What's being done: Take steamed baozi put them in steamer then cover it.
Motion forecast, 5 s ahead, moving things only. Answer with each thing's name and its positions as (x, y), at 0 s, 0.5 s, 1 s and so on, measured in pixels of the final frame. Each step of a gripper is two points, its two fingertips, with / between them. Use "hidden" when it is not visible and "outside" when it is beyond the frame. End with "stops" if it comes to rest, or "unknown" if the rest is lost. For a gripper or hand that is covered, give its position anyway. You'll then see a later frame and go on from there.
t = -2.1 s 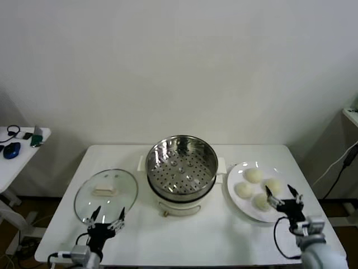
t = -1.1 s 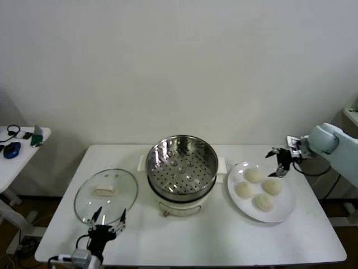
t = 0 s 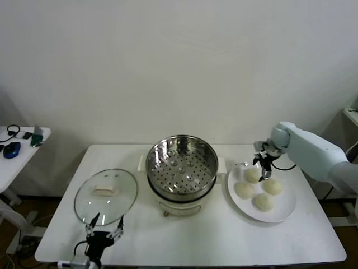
white steamed baozi: (253, 175) (251, 175) (243, 153) (209, 130) (190, 149) (182, 156) stops
robot's right gripper: (254, 165)/(260, 182) (252, 167)/(256, 180) (236, 130)/(243, 143) (193, 130)/(209, 138) (181, 150)/(197, 154) (176, 152)/(192, 156) (178, 143)/(197, 150) (226, 138)/(240, 155) (249, 169)/(256, 188) (246, 177)/(250, 196) (243, 182)/(246, 195)

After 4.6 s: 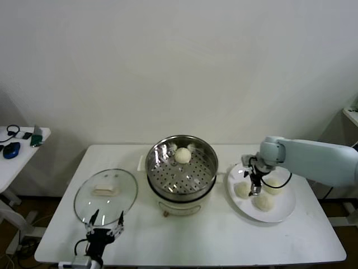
white steamed baozi: (244, 190) (242, 189) (240, 153) (198, 137) (184, 151) (169, 165) stops
white steamed baozi: (263, 202) (263, 202) (263, 202) (263, 202) (263, 202) (263, 202) (263, 202) (263, 202) (263, 202) (263, 202) (257, 185)
robot's left gripper: (99, 209)/(122, 210) (98, 207)/(122, 208) (99, 205)/(122, 207) (100, 202)/(124, 204) (100, 203)/(123, 205) (100, 203)/(124, 204) stops
robot's right gripper: (245, 178)/(249, 196) (243, 182)/(246, 194) (237, 139)/(239, 152) (184, 138)/(187, 152) (168, 156)/(172, 170) (167, 156)/(171, 175) (194, 144)/(200, 163) (254, 164)/(262, 184) (266, 186)/(273, 207) (261, 193)/(267, 211) (258, 182)/(263, 197)

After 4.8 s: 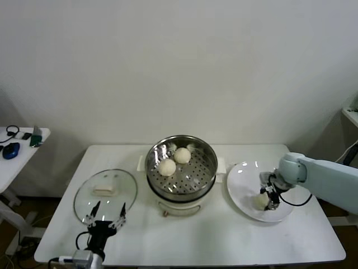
white steamed baozi: (261, 201) (251, 162) (224, 171) (198, 180) (181, 185) stops
white steamed baozi: hidden (272, 186) (272, 186) (272, 186) (272, 186) (272, 186) (272, 186) (272, 186) (272, 186) (252, 175) (229, 161)
robot's right gripper: (261, 193)/(265, 208) (241, 148)/(248, 162) (186, 151)/(201, 160) (175, 181)/(192, 185) (173, 184)/(193, 187) (202, 152)/(223, 162) (262, 150)/(274, 168) (275, 171)/(283, 189) (271, 176)/(278, 194) (271, 174)/(276, 188) (243, 131)/(248, 146)

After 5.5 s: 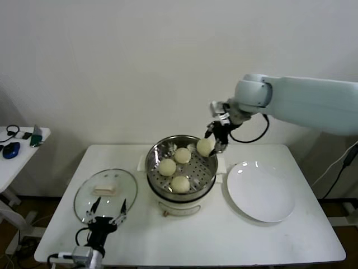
white steamed baozi: (205, 147) (201, 160) (197, 170) stops
robot's left gripper: (100, 197)/(125, 199) (100, 197)/(124, 199) (99, 196)/(124, 198) (98, 195)/(123, 197) (99, 186)/(124, 190) (97, 180)/(122, 186) (88, 176)/(106, 188) (95, 183)/(102, 195) (99, 179)/(102, 191) (102, 178)/(103, 185) (103, 181)/(104, 182)
robot's right gripper: (205, 142)/(210, 158) (199, 159)/(204, 174) (197, 157)/(203, 176) (197, 134)/(197, 154) (230, 111)/(217, 127) (259, 136)/(241, 146) (273, 186)/(254, 191) (276, 203)/(255, 206) (278, 211)/(256, 213) stops

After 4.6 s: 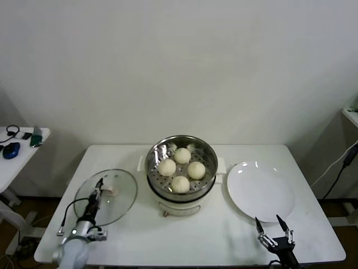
glass lid with white handle: (106, 197) (103, 196) (86, 171) (120, 154) (161, 157) (184, 159) (183, 162) stops
robot's left gripper: (103, 179)/(103, 184) (103, 180)/(103, 182) (81, 155)/(82, 156) (111, 135)/(112, 137) (158, 137)/(158, 138) (181, 140)/(181, 141) (182, 142)/(182, 144) (178, 144)/(178, 145) (179, 145)/(179, 146) (179, 142)/(180, 149) (172, 138)/(179, 154)
robot's right gripper: (277, 214)/(256, 216) (277, 213)/(256, 215) (278, 212)/(256, 214) (278, 208)/(255, 211) (280, 204)/(257, 207) (283, 206)/(260, 208) (284, 207)/(261, 209) (284, 208)/(261, 210) (284, 208)/(261, 210) (287, 209)/(263, 210) (288, 209)/(265, 209)

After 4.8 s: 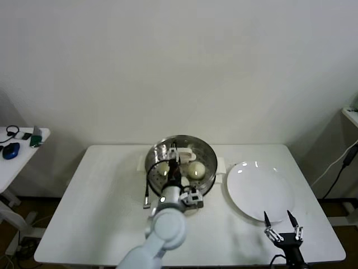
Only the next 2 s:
robot's left gripper: (176, 140)/(179, 154) (157, 133)/(172, 150) (103, 156)/(128, 162) (89, 189)/(112, 189) (89, 202)/(112, 200)
robot's right gripper: (288, 210)/(265, 210) (287, 207)/(263, 208) (285, 204)/(261, 204) stops

